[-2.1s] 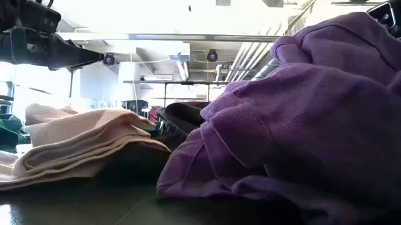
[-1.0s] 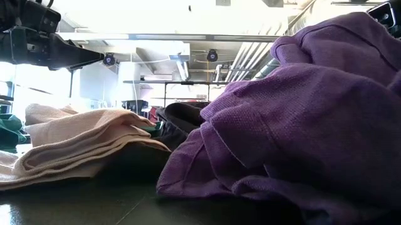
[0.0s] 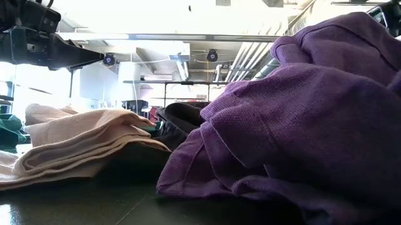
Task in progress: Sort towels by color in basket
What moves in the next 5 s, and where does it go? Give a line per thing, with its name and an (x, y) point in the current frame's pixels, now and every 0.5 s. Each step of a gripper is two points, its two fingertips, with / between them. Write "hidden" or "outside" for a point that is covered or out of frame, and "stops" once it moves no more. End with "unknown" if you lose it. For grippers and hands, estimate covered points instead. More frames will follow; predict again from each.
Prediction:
left gripper: (104, 56)/(104, 58) (103, 55)/(104, 58) (102, 53)/(104, 59) (101, 51)/(103, 59) (101, 49)/(104, 57) stops
right gripper: (323, 55)/(323, 58) (322, 53)/(322, 58) (324, 47)/(325, 55) (324, 48)/(326, 56) (320, 61)/(324, 66) (316, 73)/(322, 76) (310, 84)/(319, 86) (308, 75)/(316, 76) (316, 81)/(324, 82) (319, 101)/(327, 102) (320, 111)/(326, 112)

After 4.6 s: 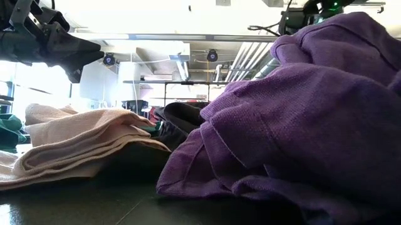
left gripper: (100, 47)/(104, 54) (101, 47)/(104, 55) (101, 47)/(105, 55) (101, 47)/(105, 55) (102, 48)/(105, 55) (102, 48)/(105, 56) (117, 43)/(119, 50) (136, 37)/(136, 43) (162, 41)/(159, 45) (212, 86)/(204, 87) (226, 113)/(218, 112)
right gripper: (320, 106)/(327, 108) (320, 113)/(326, 114) (320, 120)/(325, 120) (322, 124)/(326, 124) (323, 110)/(326, 110) (325, 126)/(329, 126) (319, 113)/(323, 115) (311, 94)/(314, 98) (303, 77)/(307, 83) (301, 71)/(305, 78) (296, 70)/(300, 78)

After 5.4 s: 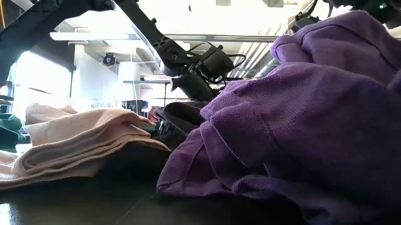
black towel: hidden hidden (158, 60) (91, 63) (89, 81) hidden hidden hidden hidden hidden hidden
left gripper: (223, 127)/(217, 125) (185, 83)/(180, 82) (147, 39)/(144, 39) (89, 47)/(85, 47) (90, 71)/(87, 70) (96, 81)/(91, 79) (108, 108)/(99, 106) (108, 116)/(101, 115) (107, 108)/(103, 108) (104, 126)/(101, 126) (106, 105)/(103, 104)
right gripper: (291, 72)/(294, 80) (288, 69)/(291, 78) (285, 66)/(288, 75) stops

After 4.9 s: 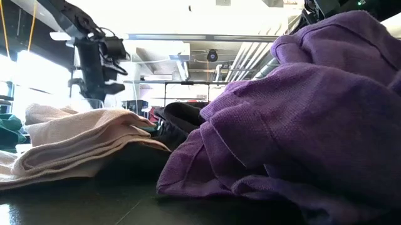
dark green towel: (9, 133) (9, 133) (9, 133) (8, 132) (7, 131) (18, 121) (65, 79) (89, 74) (99, 94) (93, 109) (92, 111)
left gripper: (100, 116)/(97, 115) (130, 63)/(127, 63) (85, 50)/(80, 50) (52, 83)/(47, 81) (18, 115)/(14, 113) (16, 115)/(12, 114) (64, 63)/(60, 62) (89, 60)/(85, 59) (100, 89)/(96, 89) (86, 101)/(80, 98) (92, 111)/(86, 109)
right gripper: (285, 66)/(288, 75) (285, 66)/(288, 75) (283, 64)/(286, 74) (265, 60)/(268, 69) (247, 55)/(250, 64) (237, 60)/(241, 69) (236, 55)/(240, 65) (235, 53)/(239, 63) (235, 53)/(239, 64) (235, 56)/(240, 66) (235, 57)/(240, 67)

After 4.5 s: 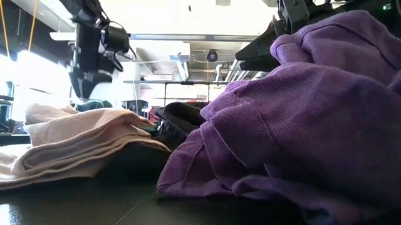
dark green towel: (93, 109) (92, 111) (92, 113) (90, 113) (88, 113) (88, 113) (87, 114) stops
left gripper: (86, 101)/(80, 98) (92, 111)/(86, 109) (98, 120)/(93, 119) (102, 105)/(98, 105) (112, 83)/(107, 83) (98, 110)/(95, 109) (98, 108)/(94, 108) (98, 106)/(94, 107) (95, 107)/(91, 107) (88, 107)/(84, 106) (104, 80)/(100, 81)

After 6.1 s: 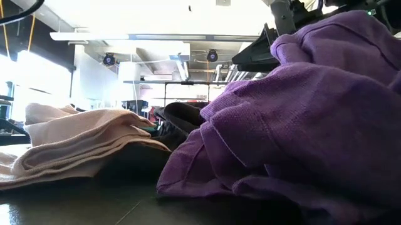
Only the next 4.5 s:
lime green towel: hidden hidden hidden (40, 97) (115, 45) (149, 33) (171, 36) (227, 43) (277, 49) hidden
left gripper: outside outside outside outside (112, 31)/(110, 33) (142, 16)/(141, 21) (159, 32)/(157, 37) (162, 57)/(160, 61) (157, 67)/(155, 71) (157, 65)/(156, 69)
right gripper: (232, 60)/(237, 68) (231, 59)/(237, 68) (230, 59)/(236, 68) (232, 43)/(234, 54) (228, 15)/(225, 31) (192, 6)/(192, 24) (172, 20)/(175, 30) (229, 37)/(231, 40) (289, 61)/(292, 63) (304, 88)/(308, 89)

